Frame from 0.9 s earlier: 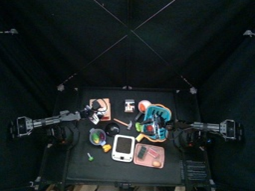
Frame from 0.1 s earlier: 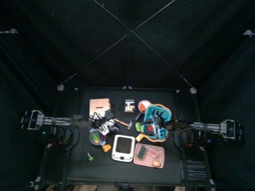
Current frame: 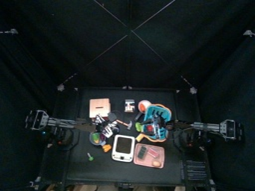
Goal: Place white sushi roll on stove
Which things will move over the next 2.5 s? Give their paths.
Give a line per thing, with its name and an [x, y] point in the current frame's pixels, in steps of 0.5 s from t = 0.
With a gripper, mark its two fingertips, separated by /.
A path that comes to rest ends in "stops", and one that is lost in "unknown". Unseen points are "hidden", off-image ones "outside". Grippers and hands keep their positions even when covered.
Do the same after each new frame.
robot's left gripper: [108, 123]/[111, 130] [114, 133]/[120, 138] [119, 142]/[126, 146] [119, 142]/[126, 145] [120, 144]/[127, 146] [121, 145]/[129, 147]

